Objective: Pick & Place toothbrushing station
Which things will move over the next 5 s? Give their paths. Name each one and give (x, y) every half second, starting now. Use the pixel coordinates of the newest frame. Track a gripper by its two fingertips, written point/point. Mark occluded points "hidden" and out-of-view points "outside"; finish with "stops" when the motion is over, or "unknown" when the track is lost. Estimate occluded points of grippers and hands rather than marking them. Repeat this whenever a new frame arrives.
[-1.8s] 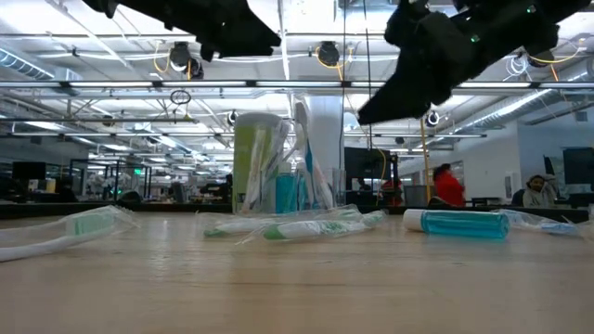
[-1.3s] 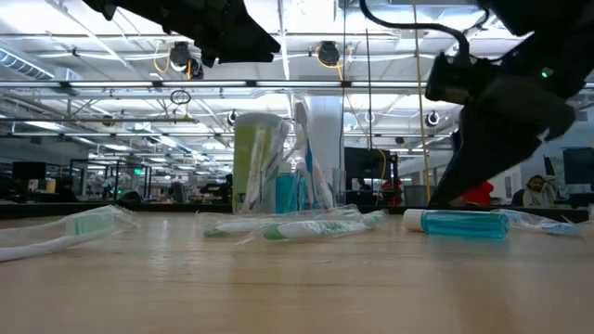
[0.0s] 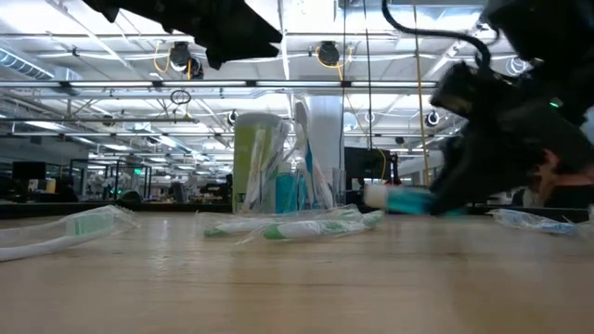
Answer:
small blue mouthwash bottle: (415, 199) (359, 144) (340, 125) (337, 118) (335, 120) (307, 122) (268, 123) (268, 144) (271, 165) (275, 187) (275, 188)
robot's left gripper: (278, 51)/(281, 38) (289, 101)/(297, 81) (313, 129)/(324, 108) (319, 119)/(328, 98) (320, 117)/(326, 105) (265, 120)/(269, 111) (258, 104)/(263, 101) (265, 150)/(270, 149) (267, 146)/(276, 146) (252, 101)/(259, 98) (249, 91)/(255, 89)
robot's right gripper: (430, 210)/(423, 206) (357, 144)/(358, 135) (354, 143)/(354, 133) (347, 132)/(348, 123) (348, 135)/(349, 124) (357, 152)/(358, 141) (356, 154)/(357, 142) (356, 155)/(358, 144) (357, 156)/(358, 144) (413, 154)/(418, 154) (517, 195)/(528, 201)

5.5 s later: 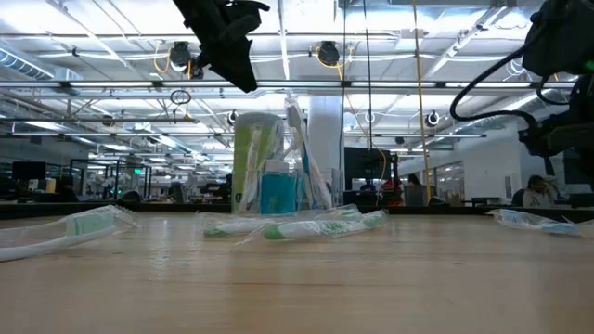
wrapped purple and white toothbrush: hidden hidden hidden hidden (369, 53) (350, 91) (325, 145) (324, 155) stops
wrapped white toothbrush with mint bristles: (54, 238) (54, 238) (54, 238) (54, 238) (54, 238) (54, 238) (54, 238) (54, 238) (54, 238) (54, 238) (65, 221)
robot's left gripper: (249, 91)/(255, 89) (249, 91)/(255, 89) (252, 90)/(257, 88) (255, 87)/(260, 85) (254, 72)/(260, 69) (251, 50)/(256, 46) (251, 48)/(257, 42) (200, 80)/(204, 72) (102, 102)/(104, 76) (58, 172)/(58, 151) (72, 248)/(73, 224)
robot's right gripper: outside outside outside (592, 212)/(592, 212) (411, 84)/(411, 84) (337, 59)/(337, 59) (329, 136)/(329, 136) (329, 147)/(332, 148) (326, 144)/(336, 146) (325, 138)/(337, 140) (325, 136)/(337, 139)

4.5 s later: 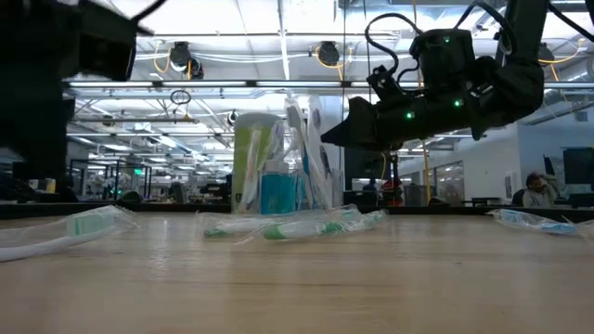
wrapped white toothbrush with mint bristles: (54, 238) (65, 221) (77, 203) (185, 148) (254, 109) (259, 157) (258, 166) stops
robot's left gripper: (58, 172)/(58, 151) (72, 248)/(73, 224) (77, 244)/(77, 238) (225, 104)/(225, 104) (265, 61)/(266, 61) (273, 129)/(273, 129) (260, 138)/(269, 139) (247, 103)/(265, 107) (256, 98)/(270, 98) (277, 104)/(286, 98) (263, 167)/(264, 159)
robot's right gripper: (325, 138)/(337, 140) (325, 136)/(337, 139) (325, 136)/(337, 139) (326, 143)/(338, 146) (327, 150)/(340, 152) (325, 157)/(335, 162) (327, 147)/(337, 153) (362, 148)/(372, 161) (483, 206)/(495, 219) (487, 207)/(500, 219) (441, 188)/(451, 196)

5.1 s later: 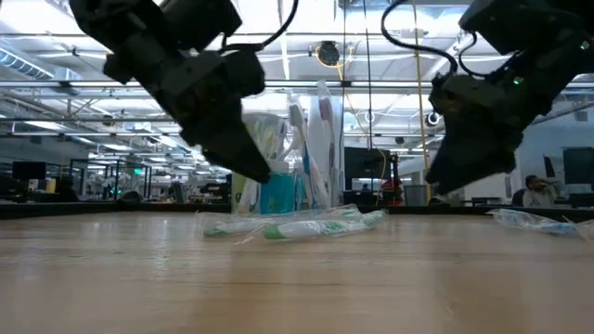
wrapped green toothbrush: (281, 222) (278, 221) (283, 214) (300, 137) (314, 67) (317, 73) (333, 91) (352, 112) (350, 134) (344, 157) (344, 164)
robot's left gripper: (267, 178)/(267, 171) (304, 205)/(305, 202) (284, 238)/(285, 241) (319, 111)/(321, 109) (334, 58)/(336, 56) (333, 59)/(335, 57) (331, 67)/(336, 60) (312, 59)/(323, 49) (305, 66)/(315, 59) (305, 67)/(314, 59) (300, 77)/(310, 70)
robot's right gripper: (430, 179)/(439, 188) (416, 164)/(423, 175) (407, 153)/(413, 166) (378, 120)/(378, 130) (333, 45)/(335, 58) (334, 47)/(335, 52) (335, 59)/(335, 60) (355, 87)/(355, 87) (353, 110)/(354, 110) (346, 144)/(348, 143) (348, 148)/(353, 146)

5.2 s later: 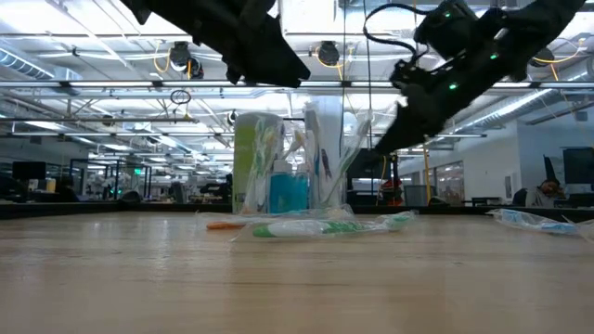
wrapped blue toothbrush: (537, 223) (537, 223) (524, 223) (515, 224) (508, 223) (468, 152) (398, 62) (365, 52) (351, 61) (327, 77) (283, 101)
robot's left gripper: (299, 83)/(308, 75) (302, 79)/(309, 68) (301, 80)/(309, 69) (301, 81)/(308, 70) (301, 80)/(308, 70) (301, 80)/(308, 69) (324, 37)/(332, 20) (347, 26)/(354, 6) (345, 39)/(351, 25) (346, 44)/(347, 43) (295, 55)/(295, 54)
robot's right gripper: (376, 147)/(381, 149) (511, 184)/(516, 192) (528, 224)/(537, 226) (500, 212)/(505, 218) (490, 224)/(491, 226) (463, 194)/(462, 195) outside (359, 4)/(359, 5) (335, 21)/(335, 21) (335, 29)/(335, 31) (368, 39)/(365, 49)

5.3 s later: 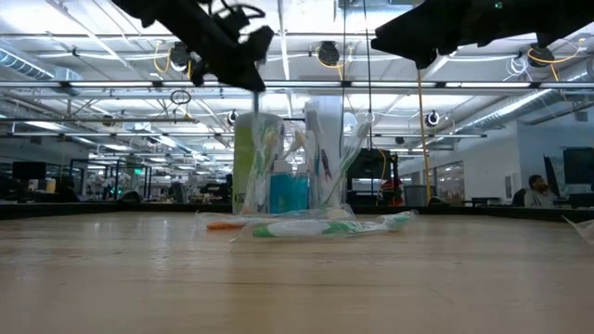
wrapped blue toothbrush: (256, 116) (254, 157) (248, 165) stops
wrapped green and white toothbrush: (331, 226) (331, 226) (331, 226) (331, 226) (331, 226) (331, 226) (330, 227) (327, 227) (321, 227) stops
robot's left gripper: (263, 89)/(264, 89) (259, 150)/(262, 149) (245, 147)/(257, 146) (245, 96)/(256, 88) (256, 89)/(264, 80) (256, 88)/(263, 79) (256, 88)/(262, 81) (256, 87)/(261, 81) (256, 87)/(261, 81) (272, 118)/(275, 100) (307, 221)/(320, 211)
robot's right gripper: (376, 32)/(373, 42) (375, 35)/(372, 45) (376, 41)/(373, 55) (355, 88)/(354, 105) (363, 152)/(373, 176) (367, 161)/(382, 187) (382, 189)/(403, 212) (380, 214)/(401, 233) (374, 228)/(381, 234) (375, 206)/(375, 206) (366, 145)/(366, 151)

